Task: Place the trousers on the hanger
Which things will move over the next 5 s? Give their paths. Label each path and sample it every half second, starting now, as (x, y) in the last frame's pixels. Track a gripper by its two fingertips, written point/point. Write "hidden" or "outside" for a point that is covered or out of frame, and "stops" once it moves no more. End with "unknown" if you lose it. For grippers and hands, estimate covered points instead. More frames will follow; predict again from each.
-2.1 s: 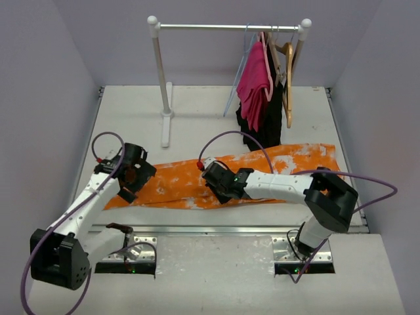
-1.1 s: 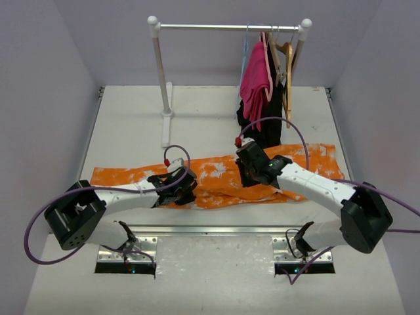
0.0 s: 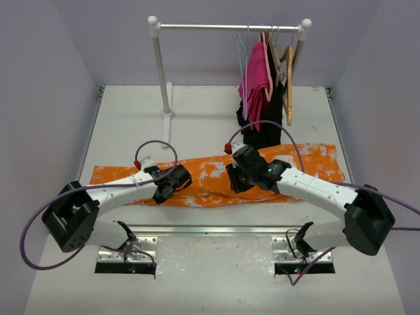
orange tie-dye trousers: (223, 178) (223, 179) (223, 180) (224, 183) (224, 183) (224, 183) (222, 179) (220, 178) (215, 178) (209, 178) (209, 177)
robot's left gripper: (161, 196)/(161, 196) (143, 185)/(163, 169) (139, 180)/(159, 165) (138, 177)/(159, 162) (132, 192)/(148, 176) (123, 202)/(133, 184) (109, 195)/(116, 177) (110, 187)/(119, 169) (145, 161)/(164, 148) (150, 156)/(172, 148) (149, 158)/(170, 151)
robot's right gripper: (232, 187)/(238, 185) (219, 191)/(224, 187) (220, 188)/(220, 188) (224, 206)/(225, 206) (225, 198)/(231, 193) (255, 183)/(262, 183) (249, 176)/(265, 177) (282, 170)/(300, 178) (306, 171)/(324, 186) (308, 180)/(323, 196) (303, 171)/(316, 188)

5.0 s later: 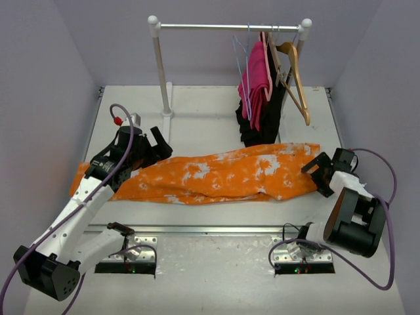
orange tie-dye trousers: (209, 177) (208, 176) (211, 176) (219, 175) (219, 174) (195, 176) (172, 178) (154, 182) (151, 185) (154, 187) (154, 187)
robot's left gripper: (149, 158)/(170, 151) (149, 158)/(171, 151) (148, 164)/(170, 158) (183, 182)/(203, 177) (188, 172)/(208, 163) (161, 162)/(181, 149) (112, 179)/(128, 160) (68, 175)/(81, 148) (62, 176)/(77, 150) (114, 183)/(132, 166) (115, 176)/(133, 160)
robot's right gripper: (303, 171)/(316, 188) (306, 169)/(319, 186) (317, 168)/(317, 169) (326, 147)/(326, 147) (285, 129)/(285, 129) (221, 149)/(221, 149) (155, 150)/(155, 149) (112, 157)/(112, 157) (99, 180)/(114, 162) (200, 170)/(221, 165) (201, 186)/(219, 183)

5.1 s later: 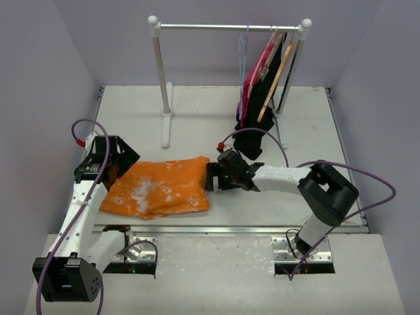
orange tie-dye trousers: (154, 187) (155, 188) (177, 186) (197, 186) (199, 185) (197, 181) (190, 181) (186, 181) (179, 173) (176, 175) (177, 178)
robot's left gripper: (116, 175)/(134, 159) (119, 173)/(138, 158) (119, 172)/(139, 158) (131, 186)/(149, 172) (143, 182)/(150, 176) (147, 151)/(148, 151) (133, 162)/(133, 162) (133, 162)/(133, 162) (127, 127)/(127, 127) (124, 147)/(124, 147) (115, 166)/(120, 159)
robot's right gripper: (206, 187)/(224, 185) (196, 181)/(213, 179) (233, 183)/(233, 183) (262, 180)/(274, 179) (248, 180)/(261, 178) (242, 183)/(253, 181) (241, 183)/(253, 181) (239, 186)/(251, 184) (242, 185)/(254, 182) (241, 184)/(253, 182) (235, 186)/(247, 183)

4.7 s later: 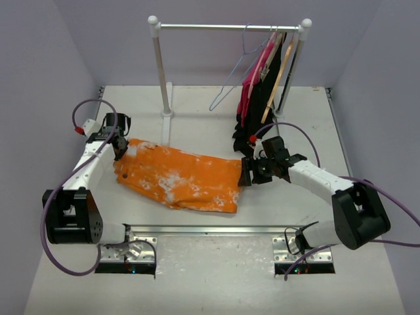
orange tie-dye trousers: (177, 177) (177, 179) (178, 180) (178, 183) (175, 186) stops
light blue wire hanger: (240, 68) (240, 68) (240, 68) (240, 68) (240, 68) (240, 68) (240, 68) (239, 66) (225, 58) (223, 65) (212, 107)
robot's left gripper: (117, 154)/(117, 154) (110, 169)/(123, 152) (143, 170)/(155, 155) (137, 179)/(145, 162) (123, 186)/(132, 165) (120, 162)/(135, 144) (118, 163)/(137, 148) (119, 164)/(139, 151) (120, 164)/(140, 151) (117, 169)/(136, 154) (116, 166)/(135, 150)
robot's right gripper: (239, 185)/(251, 182) (229, 187)/(237, 184) (233, 196)/(233, 196) (237, 183)/(240, 183) (233, 171)/(235, 171) (209, 146)/(233, 141) (211, 97)/(236, 98) (220, 92)/(231, 93) (224, 91)/(224, 91) (225, 94)/(225, 94) (219, 139)/(219, 139)

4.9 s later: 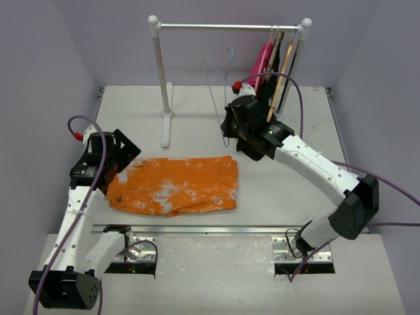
orange tie-dye trousers: (174, 186) (174, 186) (173, 186) (172, 185) (189, 190) (199, 193) (201, 194) (203, 195) (204, 197) (182, 184) (181, 175)
light blue wire hanger: (220, 93) (192, 145) (192, 166) (200, 167) (204, 165) (205, 167) (205, 169) (214, 165) (220, 161) (218, 155) (209, 165)
robot's left gripper: (117, 166)/(136, 150) (109, 186)/(123, 167) (110, 186)/(125, 169) (115, 184)/(128, 174) (143, 164)/(145, 163) (137, 155)/(156, 145) (148, 157)/(164, 151) (162, 161)/(172, 157) (165, 166)/(166, 166) (130, 155)/(132, 154) (141, 152)/(143, 151)
robot's right gripper: (222, 126)/(222, 126) (199, 181)/(199, 181) (203, 200)/(203, 200) (209, 201)/(209, 201) (217, 198)/(217, 198) (221, 197)/(221, 197) (223, 198)/(223, 198) (228, 196)/(228, 196) (235, 190)/(235, 190) (230, 189)/(230, 189) (218, 192)/(218, 192)

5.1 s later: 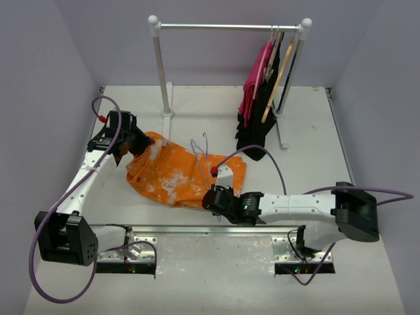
orange tie-dye trousers: (184, 173) (189, 172) (188, 176) (174, 178) (179, 179) (183, 179) (185, 177) (187, 175) stops
light blue wire hanger: (206, 169) (207, 167) (198, 168) (184, 168) (184, 171) (188, 167) (191, 168) (195, 167) stops
robot's left gripper: (150, 144)/(151, 143) (168, 144)/(170, 143) (154, 149)/(155, 147) (141, 163)/(142, 161) (165, 168)/(166, 166) (178, 175)/(180, 173) (187, 163)/(188, 162) (191, 161)/(199, 157) (183, 155)/(199, 149) (181, 171)/(181, 171) (195, 176)/(195, 176)
robot's right gripper: (213, 201)/(213, 201) (208, 201)/(208, 201) (199, 204)/(199, 204) (192, 200)/(192, 200) (190, 205)/(190, 205) (197, 197)/(197, 197) (202, 200)/(202, 200) stops

